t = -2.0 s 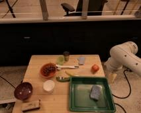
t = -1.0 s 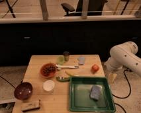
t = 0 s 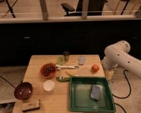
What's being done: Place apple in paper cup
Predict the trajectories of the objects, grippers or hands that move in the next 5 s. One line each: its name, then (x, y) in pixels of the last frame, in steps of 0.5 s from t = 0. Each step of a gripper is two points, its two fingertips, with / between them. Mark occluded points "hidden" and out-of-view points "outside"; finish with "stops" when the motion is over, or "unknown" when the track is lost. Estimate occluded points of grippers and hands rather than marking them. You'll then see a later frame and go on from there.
robot's right gripper: (108, 79)/(102, 64) (108, 78)/(100, 64) (108, 77)/(100, 63) (108, 76)/(100, 63) (108, 76)/(99, 63) (108, 76)/(99, 64) (108, 75)/(98, 64) (107, 75)/(97, 64) (106, 74)/(96, 64) (105, 74)/(95, 64) (104, 74)/(94, 65)

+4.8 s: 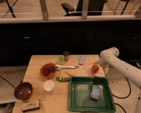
robot's right gripper: (105, 74)/(94, 65) (104, 74)/(94, 65) (103, 74)/(93, 65) (102, 73)/(92, 65) (102, 73)/(91, 65) (102, 74)/(91, 66) (102, 74)/(91, 66) (102, 74)/(91, 67) (102, 74)/(91, 67) stops

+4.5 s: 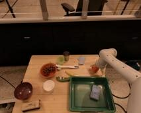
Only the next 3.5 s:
robot's right gripper: (102, 75)/(91, 67) (102, 75)/(91, 68) (102, 76)/(91, 68) (102, 76)/(90, 69) (102, 76)/(90, 69) (102, 76)/(90, 69) (101, 75)/(90, 68) (97, 73)/(92, 69)

